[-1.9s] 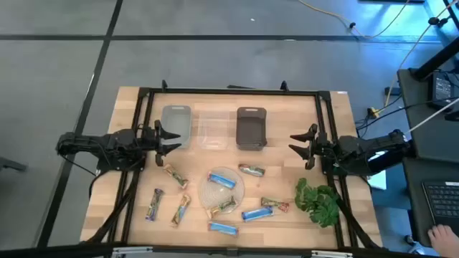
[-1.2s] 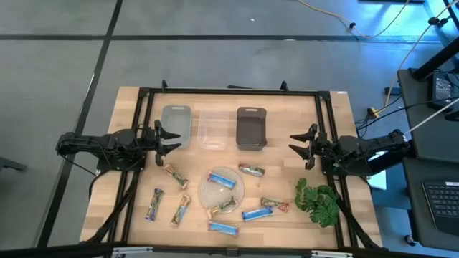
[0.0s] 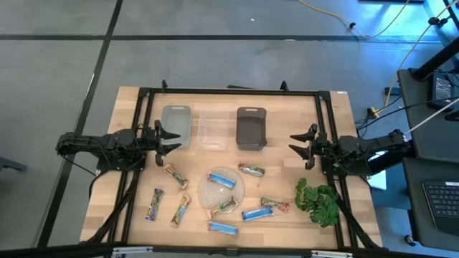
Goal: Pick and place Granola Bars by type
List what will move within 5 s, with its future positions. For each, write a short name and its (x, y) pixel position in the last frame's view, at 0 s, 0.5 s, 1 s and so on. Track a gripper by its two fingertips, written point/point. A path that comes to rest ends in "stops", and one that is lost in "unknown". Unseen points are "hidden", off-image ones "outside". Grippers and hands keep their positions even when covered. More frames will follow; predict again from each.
green and red granola bar: (252, 170) (252, 170) (252, 170) (252, 170) (252, 170) (252, 170) (252, 170) (252, 170) (252, 170) (254, 161) (256, 149)
robot's right gripper: (289, 145)/(290, 137) (289, 145)/(290, 137) (293, 136)/(295, 128) (297, 129)/(299, 120) (268, 154)/(269, 144) (254, 167)/(256, 158) (248, 175)/(250, 166) (252, 171)/(255, 162) (253, 171)/(254, 166) (254, 174)/(255, 171) (257, 147)/(257, 145)

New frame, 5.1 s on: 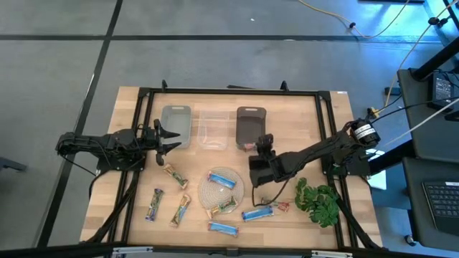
green and red granola bar: (256, 147) hidden (249, 132) stops
robot's left gripper: (181, 136)/(182, 143) (181, 136)/(182, 143) (181, 136)/(182, 143) (181, 136)/(182, 143) (181, 135)/(181, 142) (180, 134)/(181, 141) (178, 127)/(181, 137) (179, 127)/(181, 138) (181, 128)/(183, 140) (167, 145)/(173, 154) (152, 169)/(163, 174)
robot's right gripper: (257, 146)/(257, 143) (244, 134)/(246, 131) (252, 128)/(255, 127) (250, 130)/(253, 129) (248, 129)/(254, 126) (253, 128)/(257, 122) (251, 136)/(255, 130) stops

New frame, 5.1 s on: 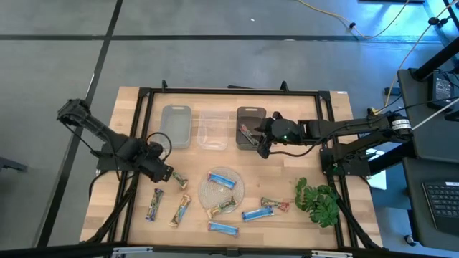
green and gold granola bar: (176, 176) (176, 176) hidden hidden hidden hidden hidden hidden (171, 126) (177, 125) (177, 126)
robot's left gripper: (153, 169)/(164, 174) (161, 174)/(173, 173) (170, 177)/(182, 175) (172, 178)/(184, 176) (174, 178)/(183, 177) (176, 177)/(180, 177) (174, 166)/(178, 166) (173, 130)/(177, 131) (170, 126)/(174, 126) (175, 126)/(179, 127) (174, 125)/(178, 126)

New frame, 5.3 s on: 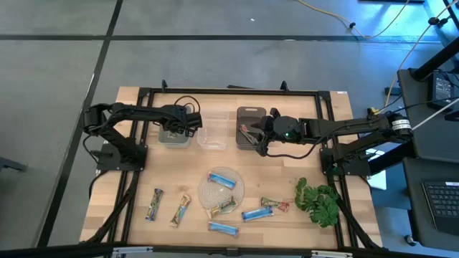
dark purple granola bar: (154, 204) (154, 204) (154, 204) (154, 204) (154, 204) hidden hidden hidden hidden (174, 190) (183, 165)
robot's left gripper: (174, 125)/(178, 126) (172, 124)/(179, 127) (173, 125)/(181, 128) (170, 158)/(178, 161) (158, 183)/(166, 186) (155, 196)/(163, 199) (153, 198)/(161, 201) (154, 198)/(160, 201) (156, 199)/(160, 200) (164, 195)/(168, 196) (186, 157)/(189, 159)

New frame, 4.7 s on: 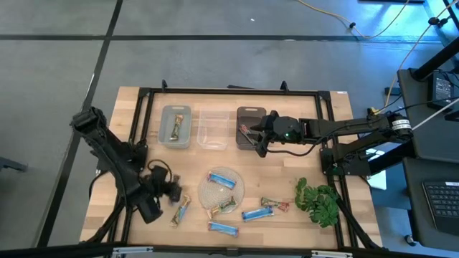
dark purple granola bar: (174, 190) (189, 148) (206, 125) (215, 124) stops
robot's left gripper: (176, 184)/(179, 185) (190, 143)/(194, 144) (206, 119)/(210, 120) (217, 119)/(220, 120) (217, 121)/(220, 122) (216, 120)/(221, 122) (216, 116)/(220, 120) (196, 120)/(200, 125) (197, 132)/(198, 138) (188, 139)/(187, 145) (188, 141)/(187, 147)
robot's right gripper: (247, 134)/(250, 128) (247, 134)/(250, 128) (247, 134)/(250, 128) (248, 134)/(250, 128) (247, 134)/(250, 128) (247, 134)/(250, 128) (245, 139)/(247, 133) (240, 150)/(241, 140) (240, 159)/(240, 145) (223, 170)/(225, 156) (217, 181)/(220, 169)

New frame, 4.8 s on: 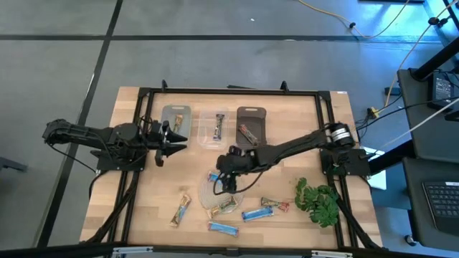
robot's right gripper: (219, 179)/(222, 166) (219, 185)/(222, 173) (220, 184)/(222, 174) (221, 184)/(222, 178) (221, 182)/(222, 180) (220, 174)/(221, 171) (247, 129)/(249, 128) (249, 129)/(251, 128) (248, 129)/(252, 127) (249, 129)/(254, 124) (249, 151)/(254, 145)

